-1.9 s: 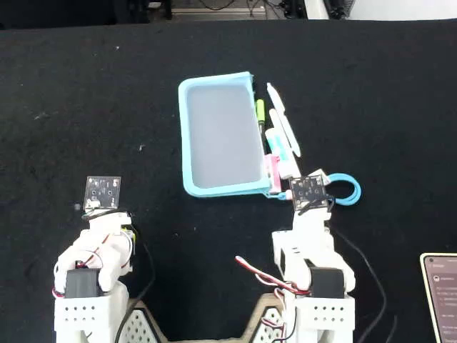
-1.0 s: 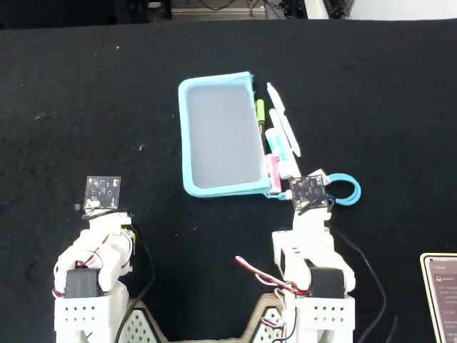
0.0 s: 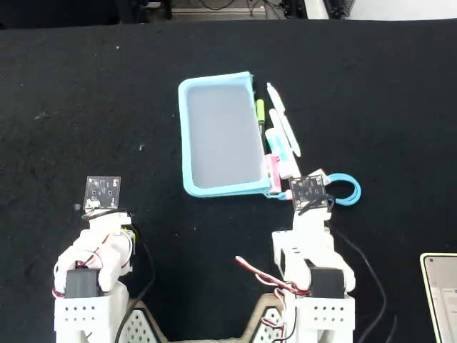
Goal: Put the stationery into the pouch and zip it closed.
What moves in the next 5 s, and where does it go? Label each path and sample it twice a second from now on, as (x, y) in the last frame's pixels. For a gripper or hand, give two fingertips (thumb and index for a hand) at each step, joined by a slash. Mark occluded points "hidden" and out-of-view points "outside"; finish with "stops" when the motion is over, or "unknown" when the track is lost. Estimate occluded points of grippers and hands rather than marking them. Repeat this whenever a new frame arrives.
left gripper: (113, 229)/(120, 229) (113, 229)/(120, 229) (113, 229)/(120, 229) (94, 200)/(103, 200) (69, 167)/(79, 166) (69, 161)/(78, 160) (85, 166)/(104, 164) (113, 181)/(129, 182) (121, 185)/(134, 187) (120, 180)/(134, 182) (121, 158)/(136, 159)

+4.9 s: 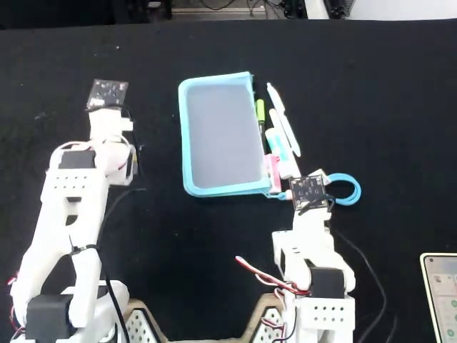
left gripper: (116, 160)/(131, 161) (141, 147)/(159, 150) (167, 151)/(179, 155) (167, 152)/(179, 156) (162, 154)/(177, 159) (156, 157)/(176, 162) (150, 160)/(174, 166) stops
right gripper: (300, 227)/(307, 227) (300, 227)/(307, 227) (300, 227)/(307, 227) (300, 227)/(307, 227) (295, 221)/(302, 219) (288, 213)/(296, 210) (282, 205)/(290, 201) (279, 201)/(291, 194) (283, 199)/(297, 188) (283, 202)/(297, 184) (278, 207)/(286, 186)
human hand: outside outside (429, 331)/(456, 341) (430, 317)/(456, 337) outside outside outside outside outside outside outside

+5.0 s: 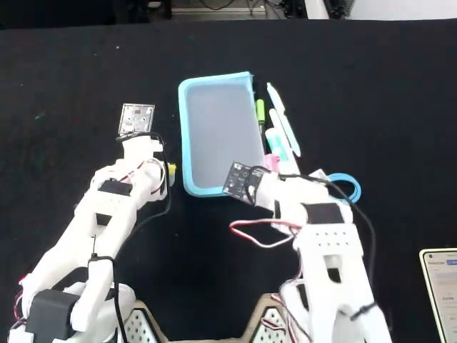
light blue mesh zipper pouch: (222, 136) (222, 136) (222, 136) (222, 141) (222, 146) (222, 152) (218, 135) (204, 122) (190, 123) (182, 132) (178, 132)
left gripper: (149, 161)/(174, 166) (149, 161)/(174, 166) (149, 161)/(174, 166) (149, 161)/(174, 166) (149, 161)/(174, 166) (149, 161)/(174, 166) (160, 167)/(185, 173) (167, 171)/(194, 178) (151, 168)/(177, 171) (124, 161)/(149, 160) (132, 169)/(155, 169)
right gripper: (278, 207)/(286, 186) (275, 204)/(279, 184) (276, 200)/(278, 193) (275, 205)/(277, 198) (274, 209)/(276, 203) (273, 214)/(276, 208) (271, 182)/(275, 177) (243, 168)/(248, 164) (211, 174)/(216, 169) (184, 187)/(190, 180) (173, 192)/(179, 184)

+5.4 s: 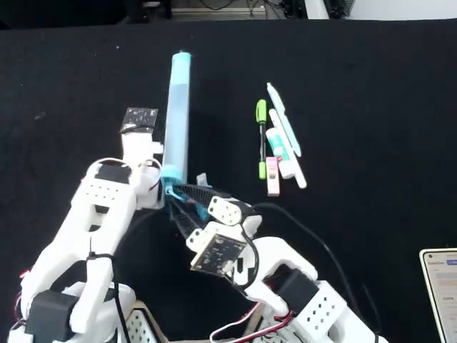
light blue mesh zipper pouch: (176, 130) (179, 135) (180, 139) (180, 143) (180, 143) (180, 142) (167, 142) (151, 141) (138, 141) stops
left gripper: (145, 178)/(166, 181) (121, 177)/(144, 178) (103, 171)/(129, 174) (107, 172)/(131, 179) (128, 186)/(146, 193) (144, 187)/(160, 195) (136, 183)/(154, 189) (121, 178)/(143, 182) (105, 176)/(130, 178) (86, 186)/(110, 185) (75, 194)/(99, 190)
right gripper: (168, 194)/(173, 186) (166, 199)/(171, 191) (165, 205)/(170, 198) (164, 210)/(169, 203) (164, 210)/(169, 203) (165, 210)/(170, 203) (170, 206)/(174, 199) (176, 201)/(180, 194) (180, 200)/(184, 191) (176, 211)/(183, 195) (176, 221)/(185, 201)

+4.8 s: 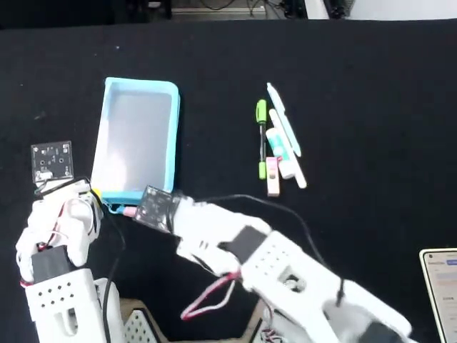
light blue mesh zipper pouch: (136, 141) (136, 141) (136, 141) (150, 146) (155, 147) (155, 147) (155, 147) (156, 147) (160, 142) (160, 139) (159, 136)
left gripper: (74, 193)/(99, 189) (76, 196)/(100, 191) (76, 199)/(101, 193) (76, 199)/(101, 192) (76, 199)/(101, 192) (76, 199)/(101, 192) (76, 199)/(101, 192) (77, 199)/(101, 192) (93, 196)/(120, 192) (120, 195)/(149, 197) (139, 188)/(169, 192)
right gripper: (174, 218)/(182, 197) (180, 225)/(190, 207) (184, 224)/(189, 216) (231, 207)/(236, 201) (250, 207)/(258, 196) (209, 220)/(218, 203) (192, 218)/(199, 205) (190, 212)/(195, 204) (190, 195)/(194, 189) (181, 188)/(185, 183) (177, 184)/(181, 179)

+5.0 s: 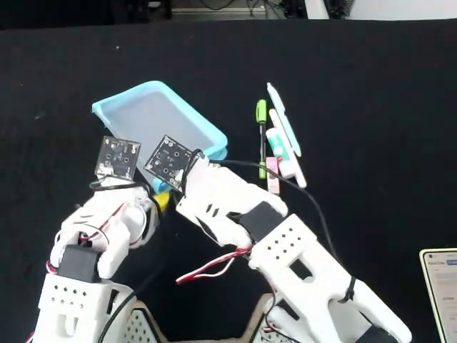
light blue mesh zipper pouch: (159, 136) (156, 134) (150, 129) (148, 139) (145, 149) (145, 150) (146, 149) (146, 152) (145, 151) stops
left gripper: (139, 188)/(169, 192) (139, 177)/(160, 179) (134, 176)/(143, 177) (110, 164)/(119, 164) (86, 152)/(96, 152) (89, 141)/(100, 142) (95, 132)/(105, 133) (95, 140)/(105, 140) (95, 144)/(105, 144) (94, 143)/(103, 144) (91, 146)/(100, 146)
right gripper: (177, 184)/(181, 179) (177, 184)/(181, 179) (176, 186)/(181, 182) (199, 170)/(203, 165) (221, 153)/(225, 149) (230, 148)/(235, 144) (233, 147)/(238, 143) (239, 151)/(243, 147) (248, 156)/(257, 147) (277, 146)/(292, 134) (291, 139)/(308, 129)

